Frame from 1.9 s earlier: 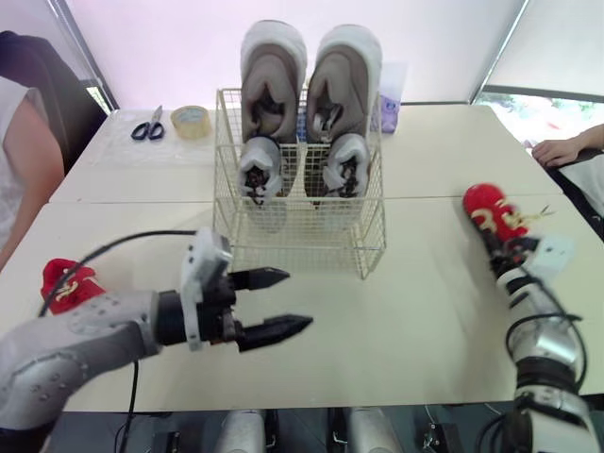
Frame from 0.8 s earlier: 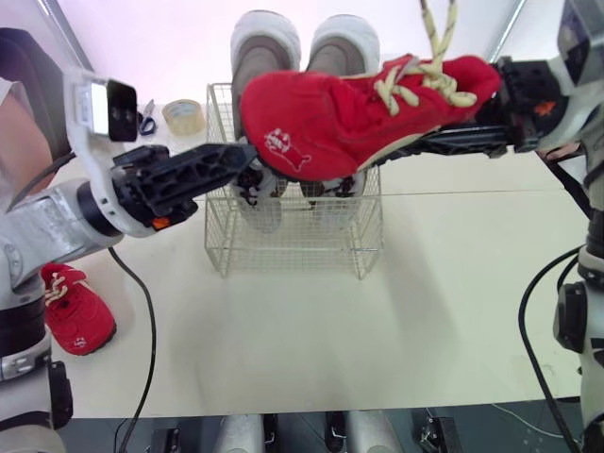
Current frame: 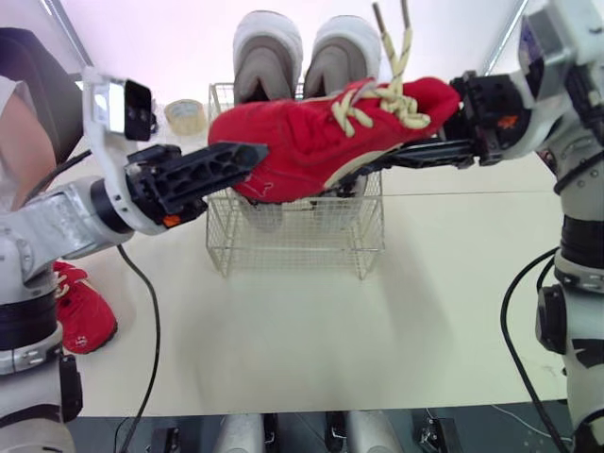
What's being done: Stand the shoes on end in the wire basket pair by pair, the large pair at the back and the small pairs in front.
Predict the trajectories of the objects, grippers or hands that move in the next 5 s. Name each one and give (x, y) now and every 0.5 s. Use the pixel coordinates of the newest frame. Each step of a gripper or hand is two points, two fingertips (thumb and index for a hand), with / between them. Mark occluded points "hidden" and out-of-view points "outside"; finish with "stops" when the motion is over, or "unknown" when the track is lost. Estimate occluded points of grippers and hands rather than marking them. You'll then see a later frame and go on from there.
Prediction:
red shoe with cream laces: (328, 139) (324, 136) (291, 63) (311, 67) (345, 114) (379, 165) (369, 186) (358, 207) (352, 219) stops
red shoe with cream laces: (75, 308) (75, 308) hidden (75, 308) (75, 308) (75, 308) (75, 308) (75, 308) (74, 307) (74, 305) (69, 292)
left gripper: (268, 149)/(251, 157) (274, 147)/(257, 155) (249, 78)/(237, 97) (267, 94)/(255, 112) (262, 165)/(247, 160) (248, 244)/(229, 212) (236, 242)/(218, 214) (224, 239)/(206, 216) (182, 250)/(163, 229) (94, 283)/(72, 259) (24, 309)/(0, 283)
right gripper: (344, 175)/(370, 127) (364, 175)/(380, 88) (384, 96)/(372, 85) (361, 42)/(352, 70) (372, 89)/(367, 100) (394, 158)/(393, 143) (391, 180)/(390, 154) (387, 202)/(388, 164) (368, 235)/(364, 185) (327, 285)/(307, 222) (295, 317)/(266, 246)

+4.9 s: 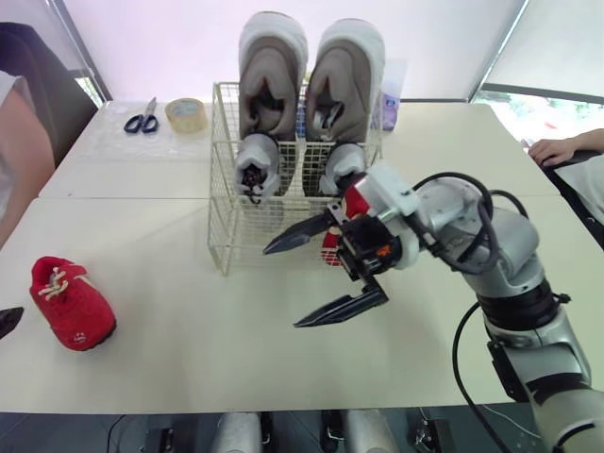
red shoe with cream laces: (352, 219) (354, 219) (355, 220) (358, 221) (362, 223) (365, 223) (368, 224) (371, 224) stops
red shoe with cream laces: (74, 304) (48, 243) (23, 183) (117, 148) (224, 142) (236, 153) (247, 164) (259, 175) (270, 186) (273, 180) (272, 193)
left gripper: (24, 309)/(0, 283) outside outside outside (213, 156)/(190, 133) (223, 168)/(203, 145) (234, 180)/(216, 157) (244, 193)/(229, 168) (255, 205)/(243, 180) (255, 196)/(244, 172) (256, 213)/(249, 185)
right gripper: (293, 325)/(262, 252) (303, 288)/(279, 221) (313, 251)/(295, 190) (354, 237)/(338, 190) (394, 246)/(377, 209) (401, 262)/(383, 226) (408, 279)/(389, 243) (415, 296)/(394, 260) (422, 313)/(400, 277) (410, 307)/(393, 274) (410, 291)/(395, 260)
human hand: (544, 164)/(535, 161) (546, 165)/(537, 162) (549, 166)/(540, 162) outside outside outside outside outside (564, 181)/(554, 177) (562, 178)/(553, 176) (560, 178)/(551, 176)

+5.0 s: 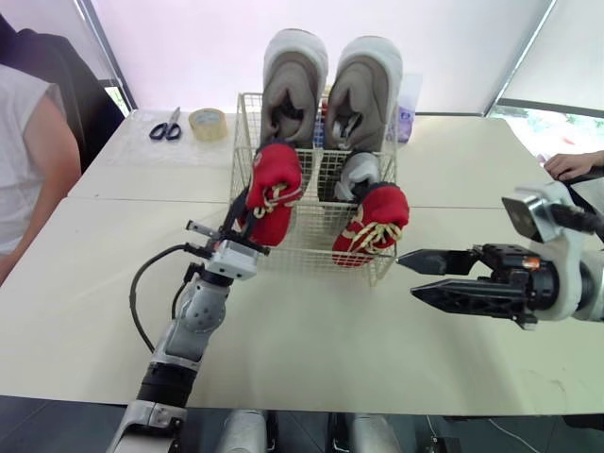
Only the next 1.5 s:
red shoe with cream laces: (272, 193) (267, 204) (267, 211) (267, 219)
left gripper: (256, 213)/(249, 185) (266, 227)/(215, 192) (242, 252)/(196, 226) (218, 277)/(177, 260)
right gripper: (410, 291)/(395, 260) (404, 288)/(392, 258) (410, 299)/(400, 271) (415, 310)/(408, 284)

